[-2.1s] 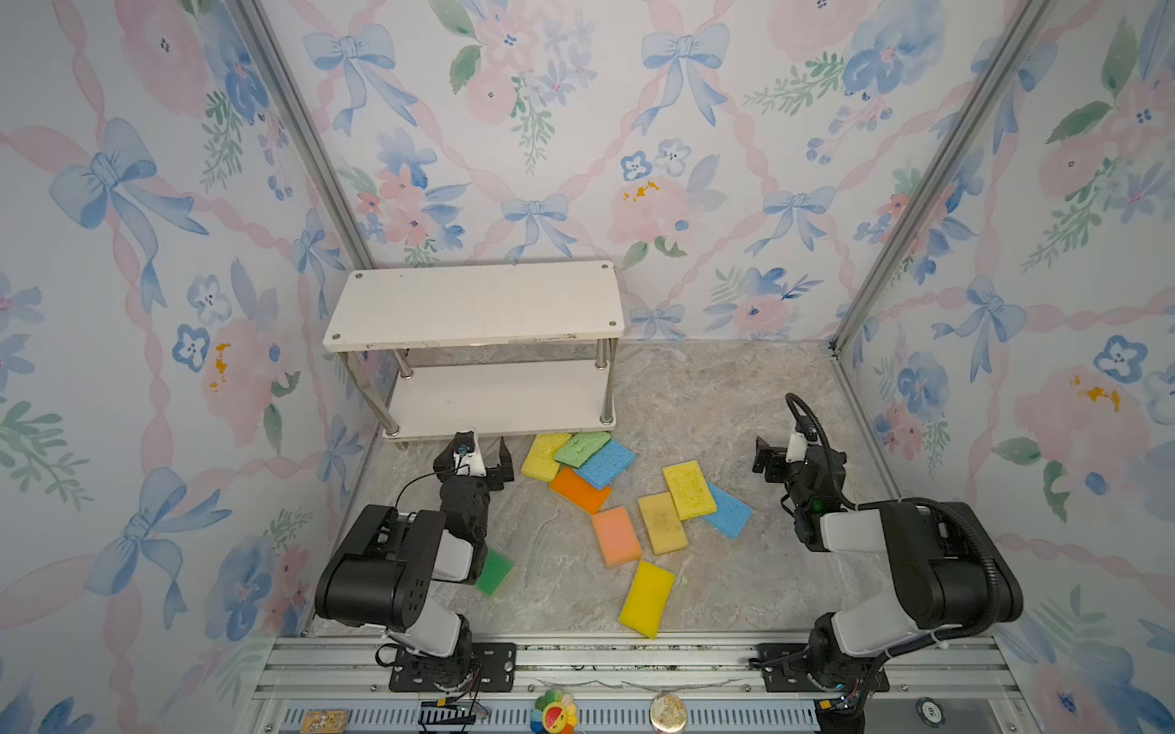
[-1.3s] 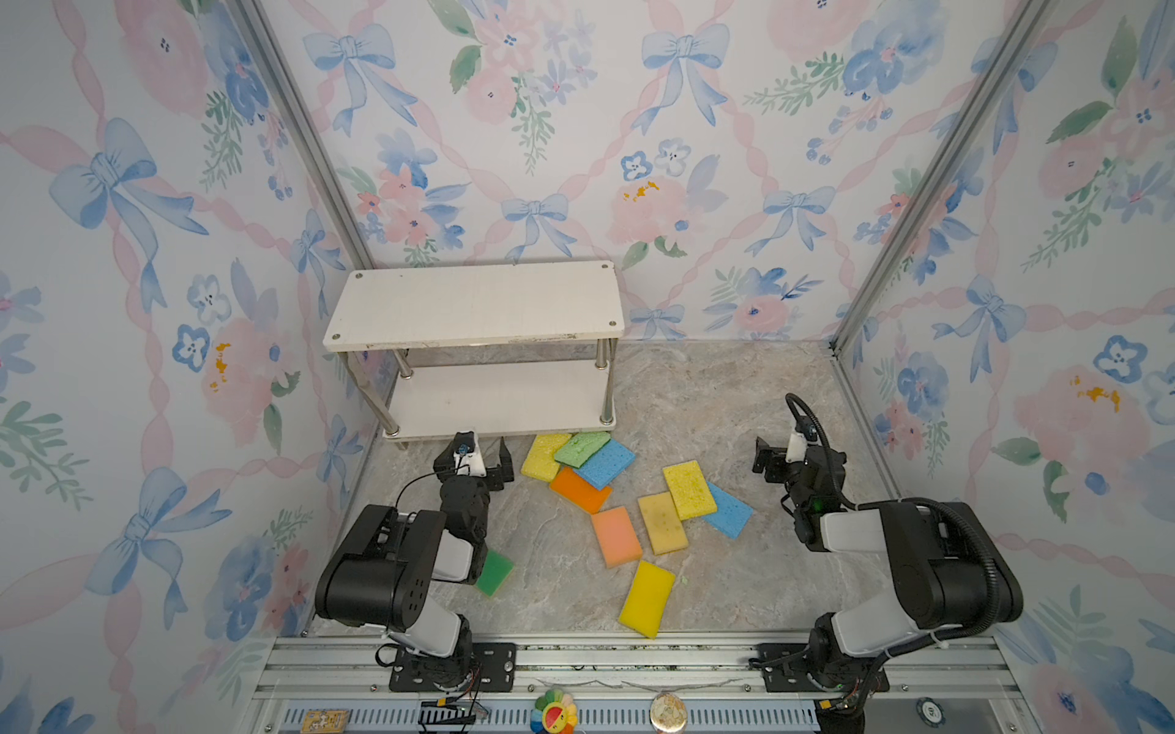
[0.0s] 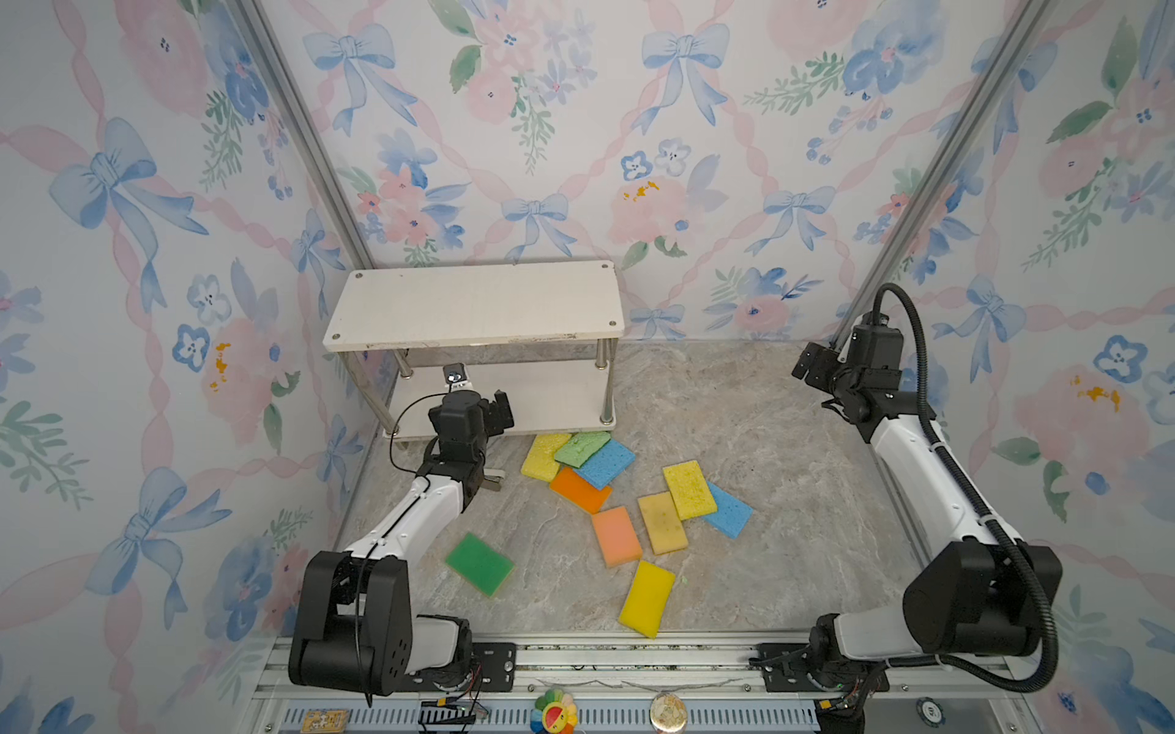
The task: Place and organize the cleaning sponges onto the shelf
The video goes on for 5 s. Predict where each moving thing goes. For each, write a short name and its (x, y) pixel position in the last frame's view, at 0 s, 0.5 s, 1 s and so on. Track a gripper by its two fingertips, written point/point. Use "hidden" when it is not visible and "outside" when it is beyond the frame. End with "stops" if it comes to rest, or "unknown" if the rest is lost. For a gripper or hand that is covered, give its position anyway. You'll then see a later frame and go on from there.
robot's left gripper: (451, 401)/(496, 391) (485, 417)/(526, 407) (534, 448)/(569, 440) (551, 482)/(585, 475) (549, 484)/(583, 477) (533, 437)/(570, 433) (510, 404)/(550, 399) (503, 402)/(544, 395) stops
robot's right gripper: (804, 356)/(849, 374) (780, 380)/(815, 405) (753, 387)/(785, 412) (719, 405)/(753, 426) (663, 399)/(696, 414) (619, 323)/(643, 342) (583, 291)/(601, 312) (588, 289)/(597, 308) (607, 294)/(611, 304) (616, 283)/(622, 299) (608, 274)/(615, 290)

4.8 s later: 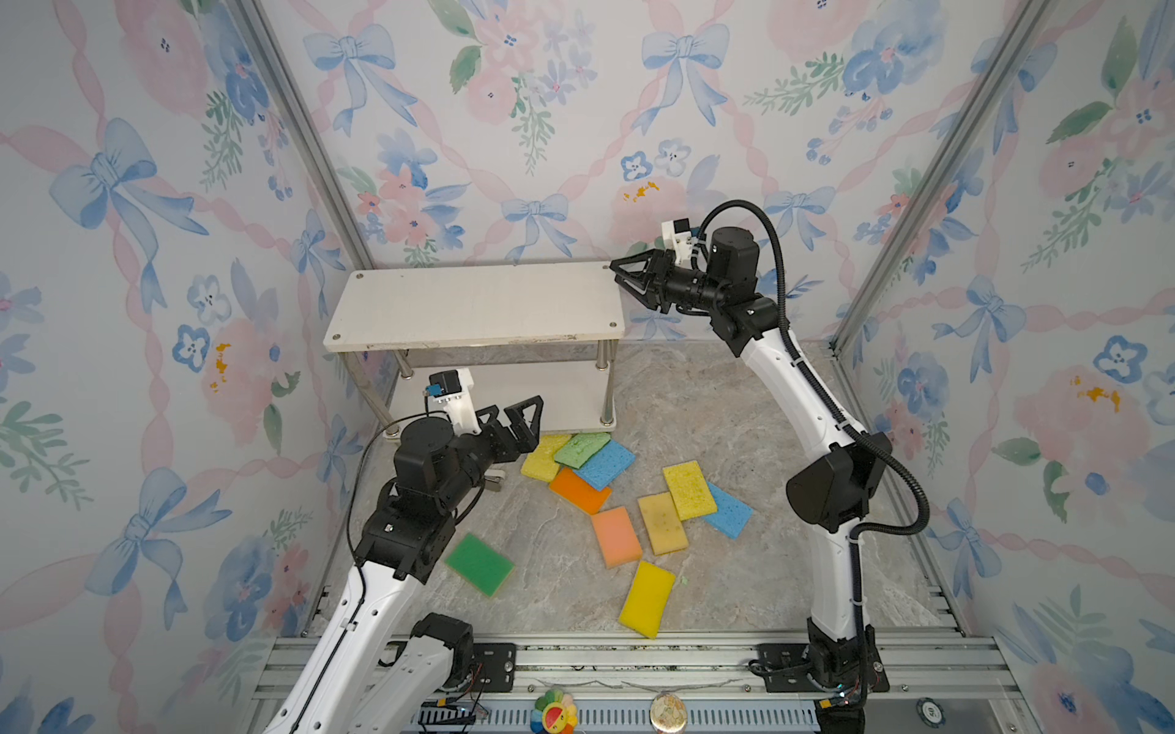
white two-tier shelf: (481, 349) (481, 349) (481, 349) (495, 350) (512, 351) (529, 352) (576, 351) (599, 350) stops
robot's left gripper: (499, 407)/(540, 399) (496, 408)/(538, 399) (495, 408)/(537, 399) (494, 408)/(536, 400) (493, 408)/(535, 399) (492, 408)/(534, 398) (493, 405)/(535, 395) (491, 404)/(534, 394) (498, 367)/(541, 355) (457, 280)/(501, 260) (452, 324)/(486, 300)
robot's right gripper: (611, 264)/(615, 277) (610, 281)/(622, 298) (598, 300)/(607, 313) (600, 301)/(604, 308) (610, 303)/(613, 311) (647, 306)/(650, 314) (703, 309)/(704, 317) (742, 295)/(750, 317) (759, 299)/(774, 326) (752, 307)/(770, 337) (743, 309)/(763, 339)

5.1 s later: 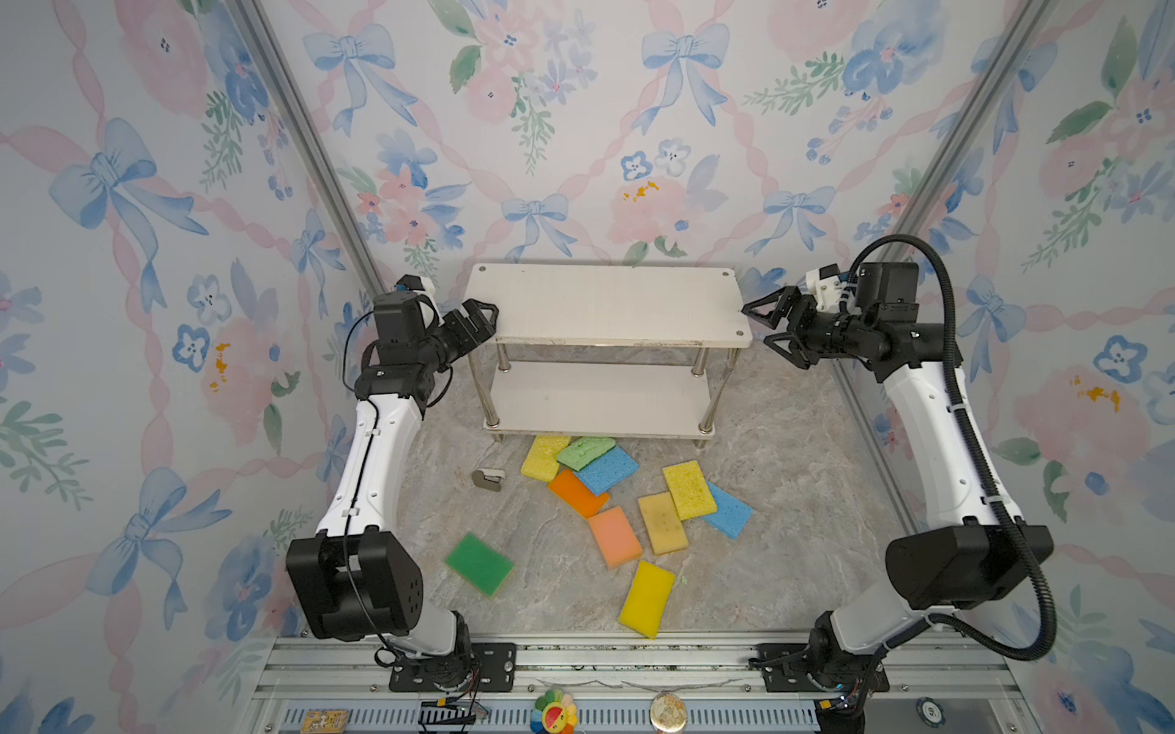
robot's left gripper: (461, 330)/(493, 307) (484, 334)/(516, 312) (466, 344)/(500, 322) (487, 407)/(528, 391) (518, 462)/(554, 447) (541, 474)/(575, 458) (548, 473)/(582, 458) stops
robot's right gripper: (743, 310)/(763, 339) (741, 314)/(763, 344) (755, 327)/(787, 354) (774, 363)/(810, 389) (735, 426)/(775, 447) (705, 471)/(747, 488) (691, 491)/(732, 504) (678, 492)/(724, 499) (688, 486)/(719, 489) stops

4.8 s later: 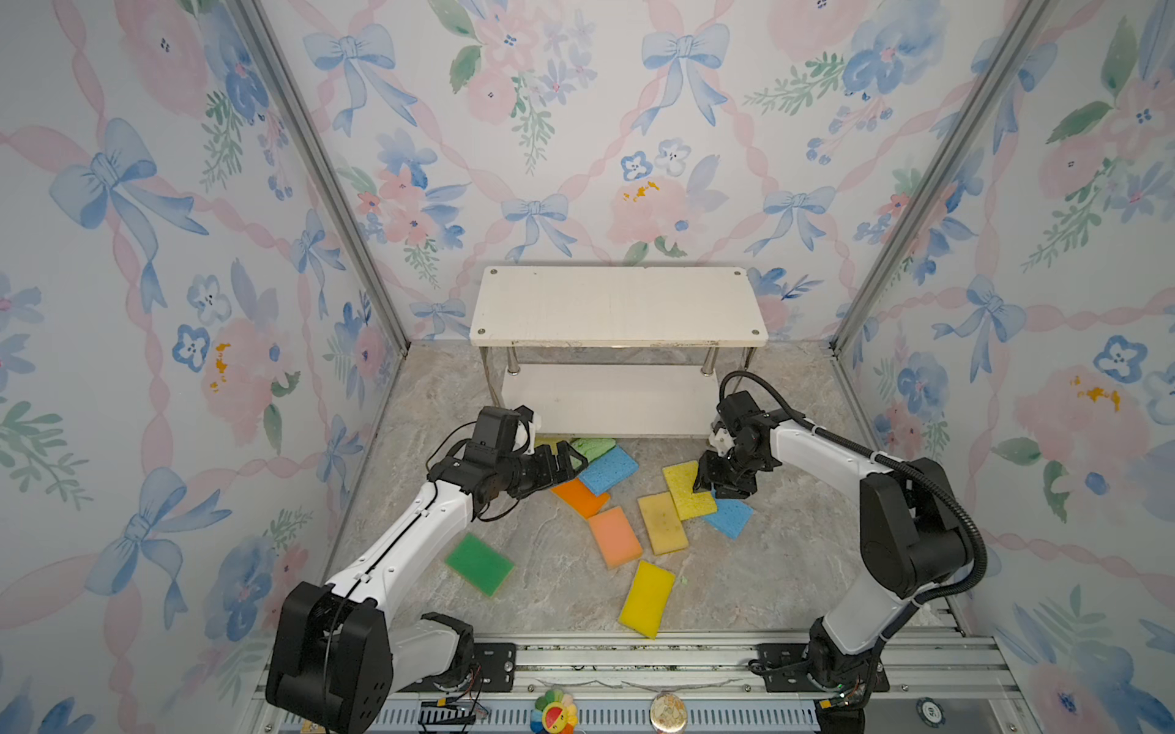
porous yellow sponge: (688, 490) (688, 490) (691, 479) (694, 466) (697, 452) (664, 432) (648, 430) (639, 433) (610, 445) (586, 455) (586, 453)
robot's left gripper: (551, 475)/(585, 460) (551, 474)/(585, 459) (552, 472)/(585, 456) (552, 471)/(586, 456) (581, 460)/(606, 443) (623, 458)/(641, 443) (633, 436)/(642, 428) (635, 431)/(635, 431) (588, 451)/(588, 451) stops
robot's right gripper: (694, 490)/(715, 496) (696, 493)/(710, 496) (705, 493)/(706, 493) (715, 483)/(716, 483) (720, 466)/(720, 466) (685, 437)/(685, 437) (664, 440)/(664, 440) (654, 437)/(669, 444) (629, 467)/(651, 474) (608, 470)/(624, 477) (612, 470)/(617, 472)

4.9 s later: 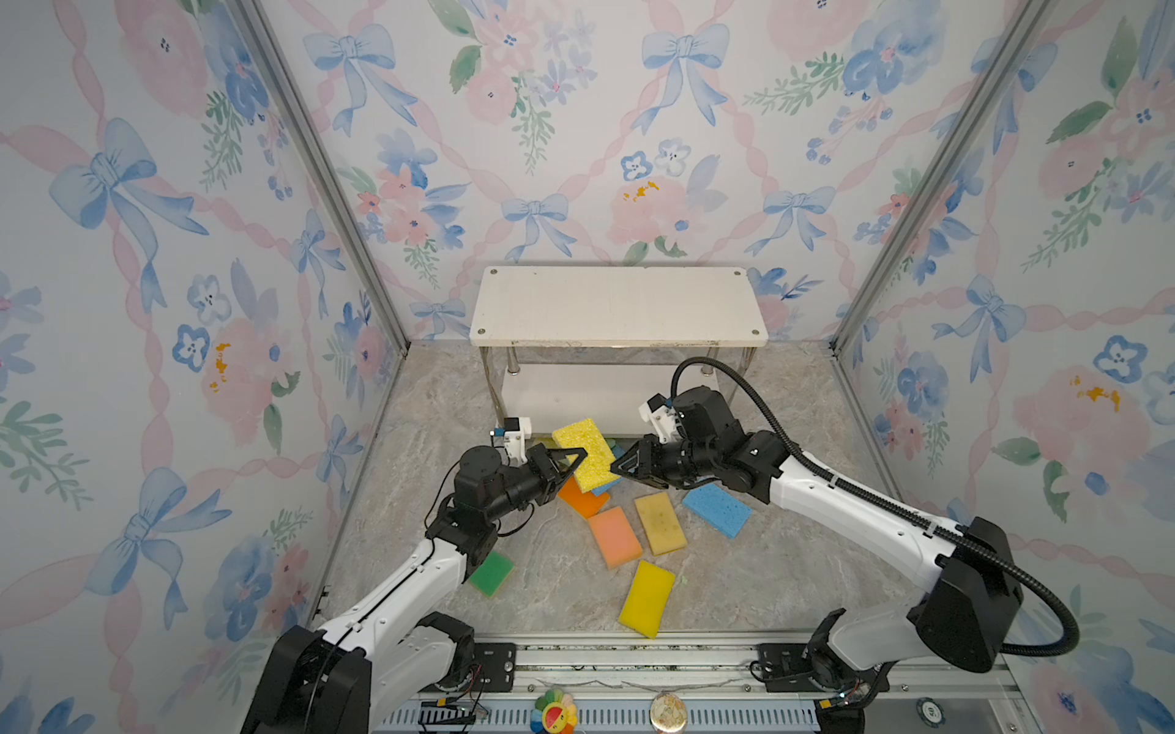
porous yellow sponge: (586, 455) (586, 444) (586, 433) (544, 411) (521, 393) (527, 403) stops
robot's left gripper: (584, 453)/(584, 453) (578, 459)/(584, 445) (507, 463)/(534, 439) (456, 485)/(488, 458) (442, 489)/(480, 462) stops
robot's right gripper: (611, 469)/(618, 473) (614, 470)/(615, 470) (604, 451)/(605, 451) (555, 428)/(555, 429) (534, 412)/(535, 412) (537, 414)/(537, 415) (544, 425)/(544, 425) (545, 423)/(545, 423) (544, 416)/(545, 416) (539, 414)/(547, 422) (542, 410)/(558, 427)

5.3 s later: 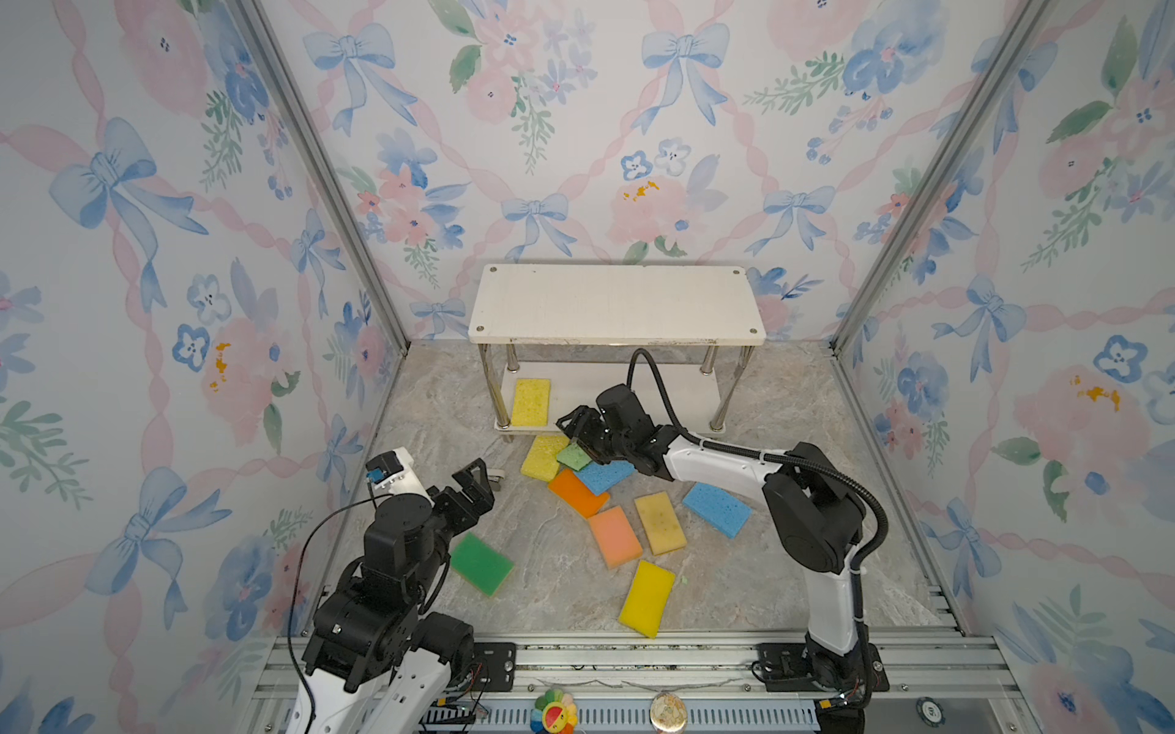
tan sponge: (661, 523) (661, 523) (661, 523) (661, 523) (660, 522) (660, 517) (655, 500) (624, 483) (605, 470) (599, 464) (599, 462)
robot's left gripper: (442, 489)/(484, 463) (498, 483)/(535, 462) (558, 509)/(589, 491) (568, 506)/(597, 491) (568, 507)/(597, 491) (568, 507)/(597, 491) (581, 491)/(606, 477) (598, 472)/(611, 464) (601, 461)/(601, 460) (590, 451)/(590, 450) (590, 450)/(590, 450)
robot's right gripper: (557, 423)/(576, 440) (625, 474)/(654, 481) (683, 518)/(708, 521) (667, 525)/(684, 527) (667, 532)/(681, 532) (672, 533)/(674, 533) (668, 501)/(668, 501) (631, 486)/(631, 486) (614, 483)/(635, 485) (615, 483)/(631, 489) (612, 481)/(625, 486)

